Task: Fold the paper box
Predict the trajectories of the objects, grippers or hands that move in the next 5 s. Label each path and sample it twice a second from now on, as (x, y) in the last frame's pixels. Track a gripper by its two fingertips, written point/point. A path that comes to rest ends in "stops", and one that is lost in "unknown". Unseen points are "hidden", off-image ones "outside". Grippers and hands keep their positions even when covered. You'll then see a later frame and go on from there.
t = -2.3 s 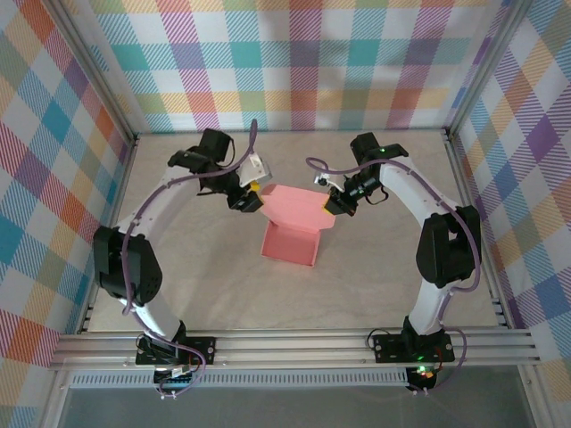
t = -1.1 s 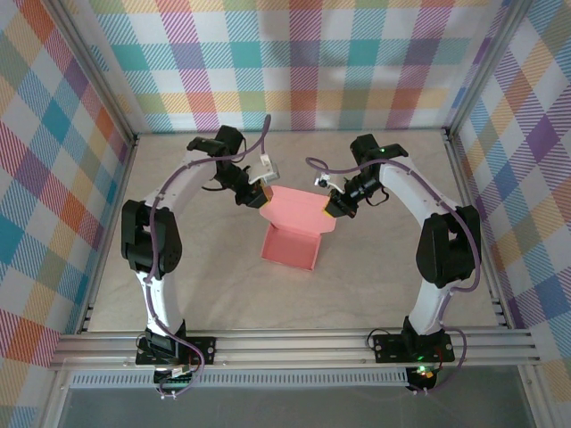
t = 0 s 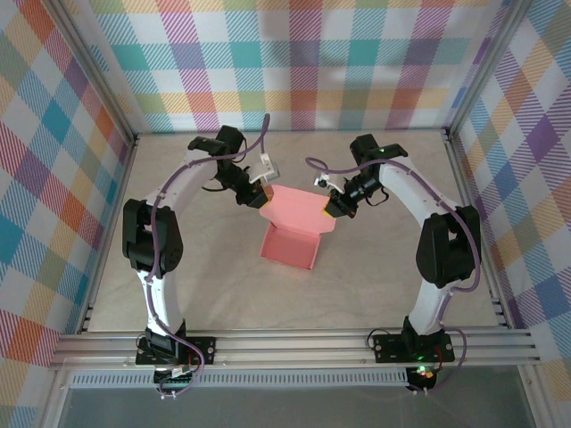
robot's left gripper: (266, 199)/(268, 203) (266, 198)/(268, 203) (267, 200)/(267, 200) (264, 200)/(264, 200) (265, 205)/(265, 205) (264, 205)/(264, 205) (264, 205)/(264, 205) (264, 207)/(264, 207) (265, 209)/(265, 209) stops
robot's right gripper: (323, 213)/(323, 213) (323, 213)/(323, 213) (323, 213)/(323, 213) (325, 218)/(331, 200) (332, 212)/(336, 203) (330, 208)/(333, 200) (325, 208)/(326, 205) (324, 209)/(325, 204) (323, 206)/(325, 195) (332, 205)/(334, 194) (326, 205)/(327, 197)

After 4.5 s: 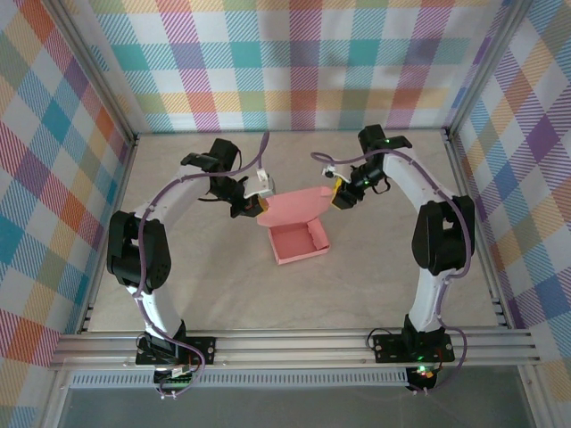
robot's right gripper: (332, 204)/(334, 194) (326, 205)/(326, 197) (324, 202)/(325, 194) (325, 202)/(326, 197) (325, 210)/(329, 196) (320, 229)/(334, 223) (328, 241)/(332, 241) (325, 237)/(327, 236) (326, 241)/(328, 240) stops

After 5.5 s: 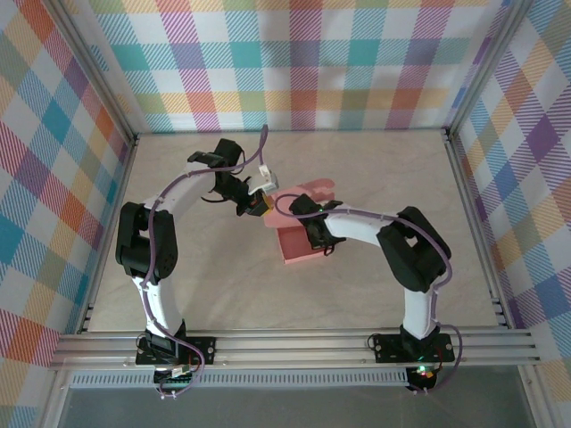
pink paper box: (302, 220) (303, 224) (303, 228) (303, 230) (303, 231) (302, 234) (302, 234) (302, 234) (302, 234) (302, 232) (305, 224)
robot's right gripper: (329, 237)/(330, 237) (329, 240)/(333, 239) (318, 233)/(342, 228) (339, 207)/(361, 202) (337, 209)/(347, 187) (333, 203)/(337, 182) (331, 210)/(332, 199) (329, 217)/(330, 210) (331, 216)/(331, 211) (331, 213)/(331, 213) (335, 209)/(335, 209)

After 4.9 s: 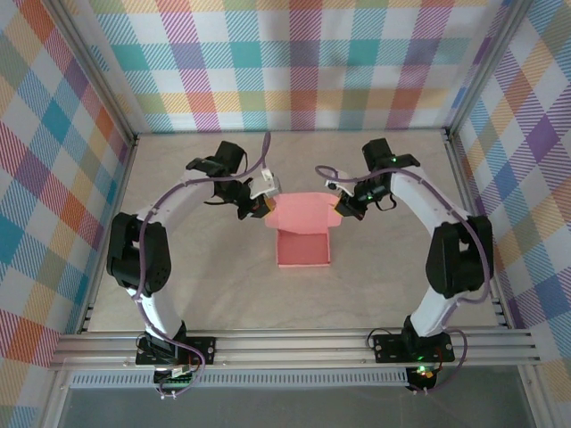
pink paper box: (303, 227) (310, 210) (315, 208) (321, 206) (321, 206) (320, 211) (321, 214) (322, 216) (323, 215) stops
robot's left gripper: (272, 212)/(272, 212) (283, 195)/(283, 195) (290, 190)/(290, 190) (297, 193)/(297, 193) (298, 192)/(298, 192) (297, 198)/(297, 198) (296, 202)/(296, 202) (296, 206)/(296, 206) (297, 213)/(297, 213) (300, 218)/(300, 218) (302, 222)/(302, 222)
robot's right gripper: (334, 211)/(334, 210) (339, 199)/(339, 199) (340, 197)/(340, 197) (345, 194)/(346, 194) (345, 196)/(345, 196) (343, 201)/(343, 201) (342, 205)/(342, 205) (341, 208)/(342, 208) (341, 215)/(342, 215) (326, 220)/(347, 218) (332, 218)/(361, 215)

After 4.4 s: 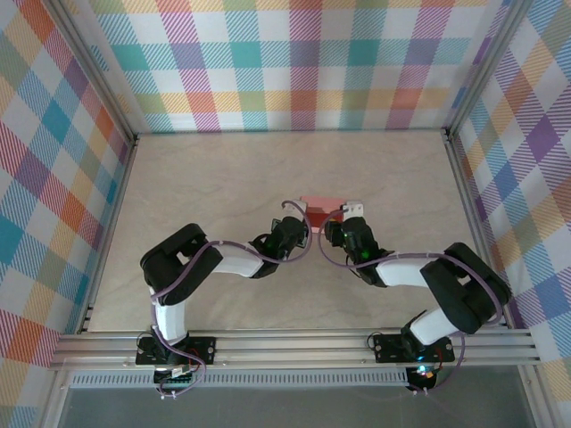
robot's left gripper: (299, 217)/(299, 217) (302, 222)/(302, 222) (303, 223)/(303, 223) (301, 223)/(306, 225) (293, 232)/(310, 243) (295, 227)/(315, 245) (289, 187)/(307, 189) (303, 209)/(310, 209) (303, 212)/(307, 212) (302, 212)/(306, 212) (299, 212)/(303, 211)
robot's right gripper: (330, 220)/(344, 218) (329, 218)/(358, 214) (346, 195)/(373, 203) (338, 213)/(362, 224) (337, 210)/(360, 222) (335, 210)/(358, 220) (334, 212)/(357, 221) (336, 213)/(356, 221) (342, 214)/(358, 221) (342, 213)/(360, 225) (336, 210)/(347, 221)

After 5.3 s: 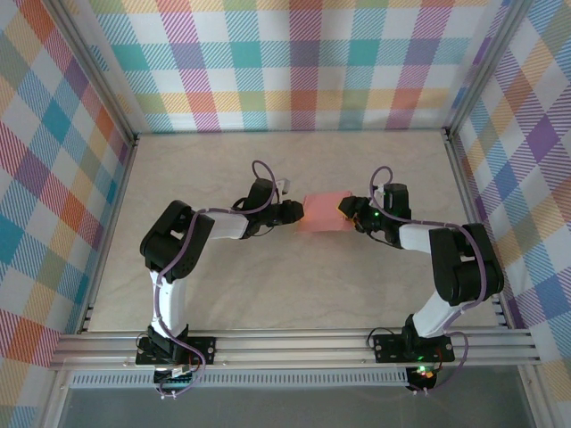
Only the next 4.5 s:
pink paper box: (327, 212) (327, 211) (327, 209) (327, 208) (327, 206) (327, 206) (327, 206) (324, 209) (322, 221) (318, 233)
robot's left gripper: (298, 212)/(302, 211) (286, 215)/(298, 214) (280, 209)/(301, 231) (292, 210)/(302, 232) (297, 204)/(306, 220) (299, 207)/(306, 219) (300, 210)/(305, 218) (299, 213)/(303, 222) (295, 226)/(298, 237) (289, 233)/(291, 244)
robot's right gripper: (337, 207)/(343, 215) (338, 206)/(343, 213) (342, 203)/(346, 211) (340, 204)/(344, 212) (340, 201)/(343, 210) (340, 201)/(343, 210) (340, 201)/(343, 210) (340, 197)/(347, 215) (359, 190)/(373, 203) (360, 204)/(381, 203)

